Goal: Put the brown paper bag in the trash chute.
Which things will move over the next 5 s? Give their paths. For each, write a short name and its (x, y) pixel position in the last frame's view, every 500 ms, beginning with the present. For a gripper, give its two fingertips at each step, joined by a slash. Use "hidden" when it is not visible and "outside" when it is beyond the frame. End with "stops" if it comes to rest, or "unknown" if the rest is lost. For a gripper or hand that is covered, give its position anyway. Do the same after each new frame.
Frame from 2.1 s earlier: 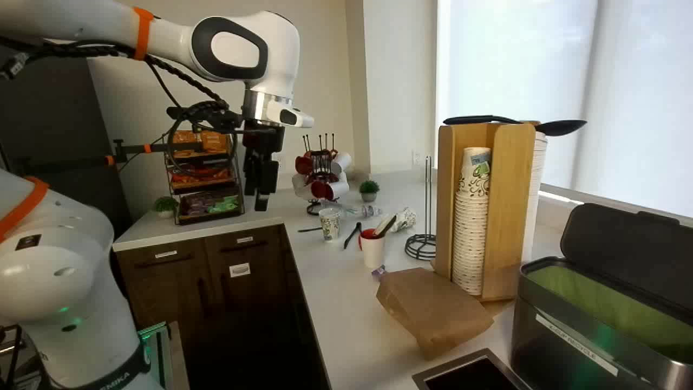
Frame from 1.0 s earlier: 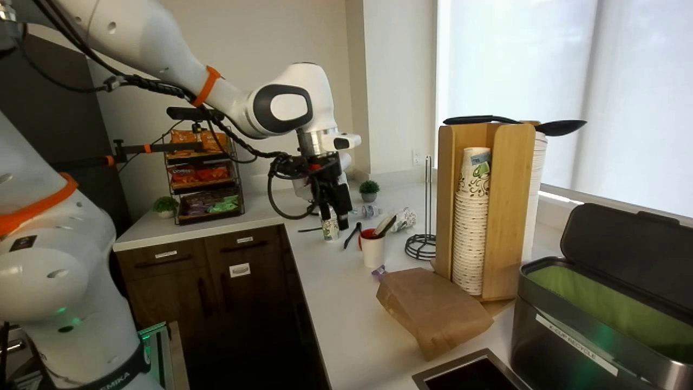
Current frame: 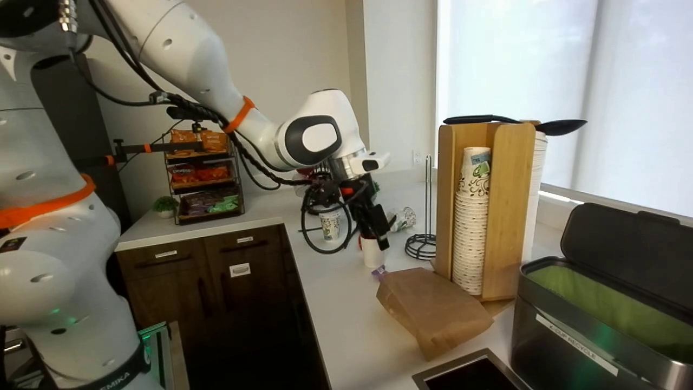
brown paper bag: (433, 310) (433, 310) (433, 310) (433, 310) (433, 310) (434, 311) (436, 314) (437, 318) (441, 321) (431, 338) (412, 361)
gripper: (385, 248)/(368, 238) (400, 250)/(382, 239) (411, 272)/(393, 257) (422, 269)/(405, 254) (412, 270)/(395, 255) (416, 273)/(396, 260) (411, 284)/(391, 274) (415, 293)/(398, 285) (415, 296)/(410, 294) (413, 312)/(413, 312) (407, 343)/(407, 343)

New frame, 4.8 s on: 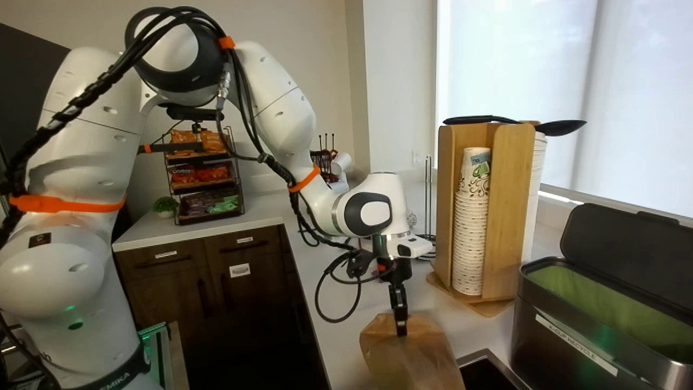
brown paper bag: (412, 360) (413, 364) (442, 383) (487, 377) (478, 361) hidden hidden (507, 375) (488, 373) (497, 379) (518, 386)
gripper: (402, 333)/(402, 333) (407, 335)/(407, 335) (438, 376)/(438, 375) (491, 375)/(491, 375) (467, 333)/(467, 333) (452, 337)/(451, 336) outside outside (466, 349)/(465, 349) (470, 380)/(470, 380) outside

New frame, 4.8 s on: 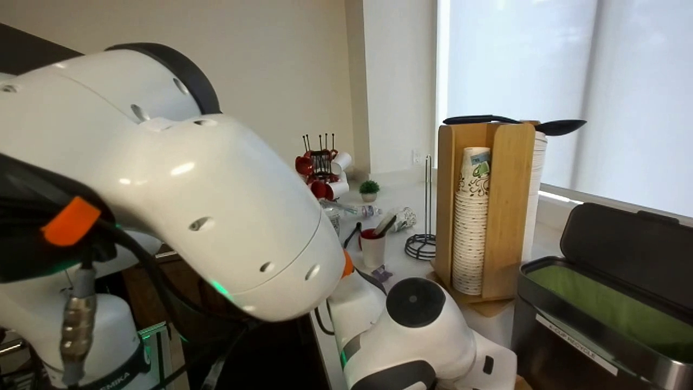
gripper: outside outside outside/(524, 339) outside/(518, 370) outside outside outside outside/(497, 369) outside outside outside/(550, 383)

